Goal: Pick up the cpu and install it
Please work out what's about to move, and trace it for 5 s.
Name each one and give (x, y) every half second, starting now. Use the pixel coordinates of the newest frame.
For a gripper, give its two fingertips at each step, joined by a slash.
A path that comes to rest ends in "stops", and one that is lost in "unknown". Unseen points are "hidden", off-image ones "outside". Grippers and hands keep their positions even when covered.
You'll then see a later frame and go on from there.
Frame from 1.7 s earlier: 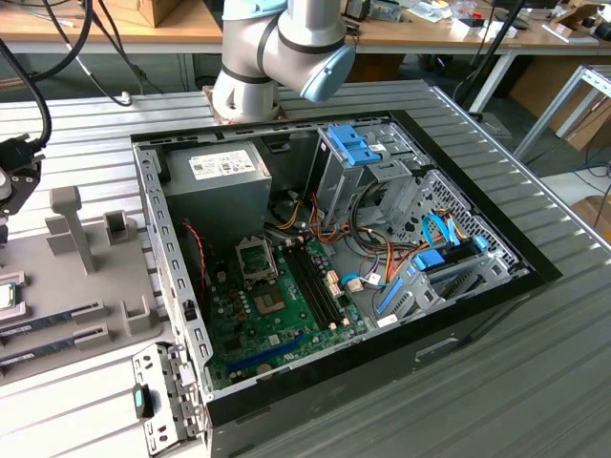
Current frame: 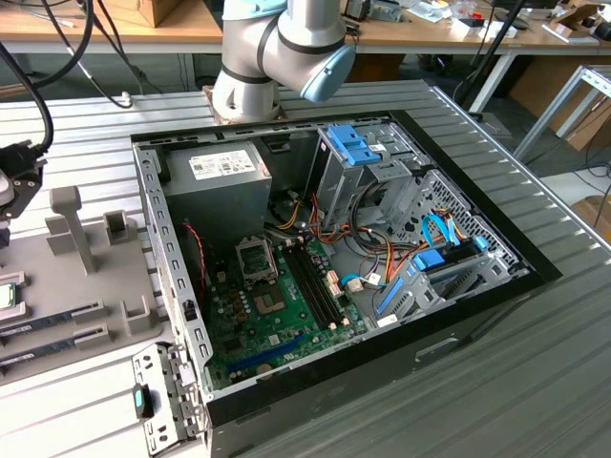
gripper: (1, 241)/(1, 241) (2, 242)/(1, 242) (2, 243)/(2, 243) (3, 244)/(2, 244) (3, 244)/(2, 244) (2, 244)/(2, 244) (2, 244)/(1, 244) (3, 244)/(0, 244) (22, 240)/outside stops

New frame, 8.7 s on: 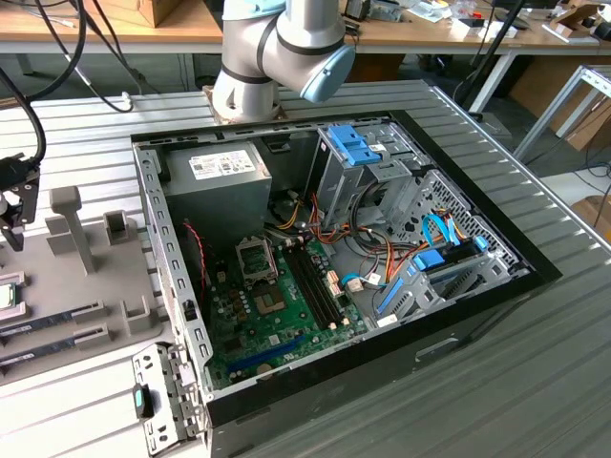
gripper: (16, 246)/outside (15, 246)/outside (14, 247)/outside (13, 248)/outside (12, 248)/outside (11, 248)/outside (10, 249)/outside (8, 249)/outside (7, 250)/outside (4, 251)/outside (2, 251)/outside

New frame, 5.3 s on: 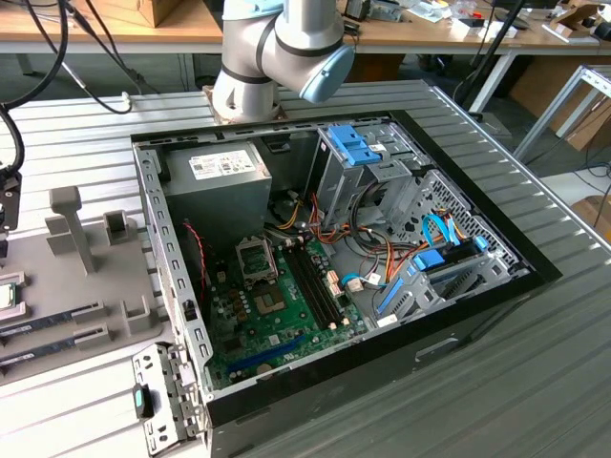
gripper: (1, 252)/outside outside outside outside outside outside outside outside outside outside outside

